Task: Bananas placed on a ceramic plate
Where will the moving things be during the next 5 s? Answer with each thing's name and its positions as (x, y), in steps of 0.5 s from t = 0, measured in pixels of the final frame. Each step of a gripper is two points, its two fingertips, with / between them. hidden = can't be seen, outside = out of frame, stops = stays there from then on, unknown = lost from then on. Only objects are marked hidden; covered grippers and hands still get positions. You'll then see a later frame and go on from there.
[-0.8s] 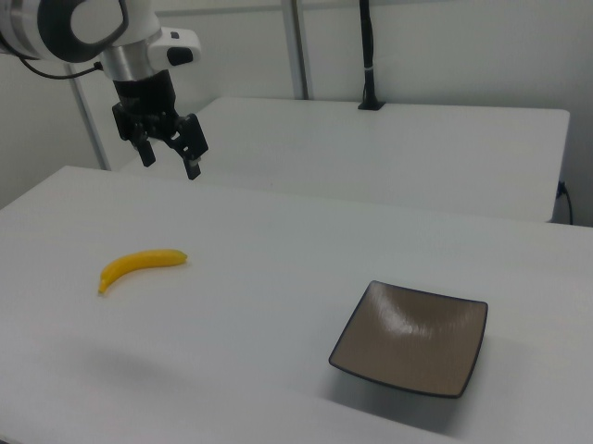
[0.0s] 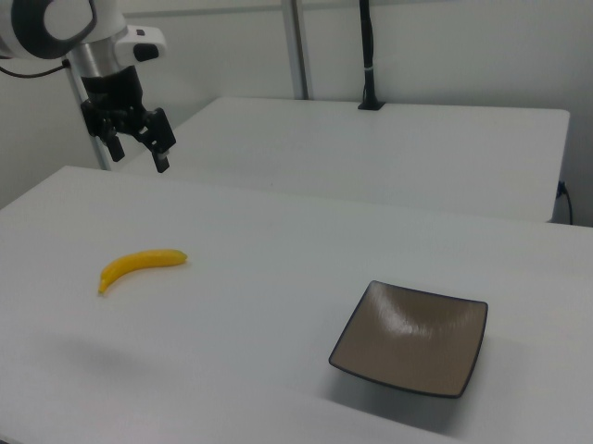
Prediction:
yellow banana: (139, 263) (139, 263) (139, 263) (139, 263) (139, 263) (139, 263) (141, 263) (145, 258) (150, 225) (154, 192) (186, 180)
black robot gripper: (119, 160)/(162, 171) (115, 175)/(146, 186) (111, 191)/(129, 201) (109, 208)/(117, 218) (123, 234)/(130, 245) (132, 252)/(140, 264) (136, 260)/(142, 270) (138, 257)/(142, 263) (141, 225)/(147, 231) (143, 194)/(152, 199) (173, 182)/(186, 186)

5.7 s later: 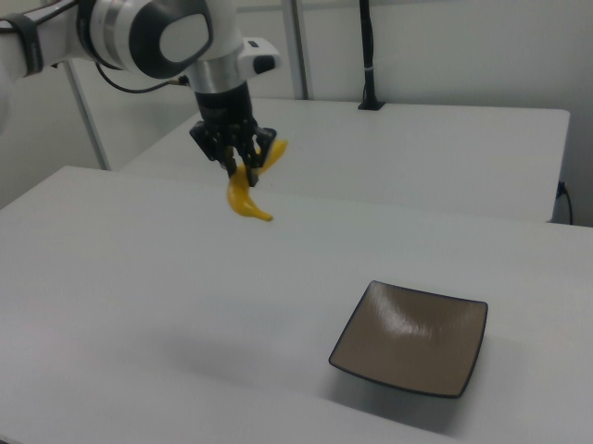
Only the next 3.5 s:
yellow banana: (250, 180) (308, 221) (366, 261) (386, 290) (398, 317) (406, 335) stops
black robot gripper: (233, 180)/(253, 185) (290, 219)/(311, 224) (348, 258)/(369, 262) (367, 286)/(388, 289) (379, 312)/(400, 315) (379, 317)/(404, 319) (351, 275)/(390, 279) (323, 233)/(375, 239)

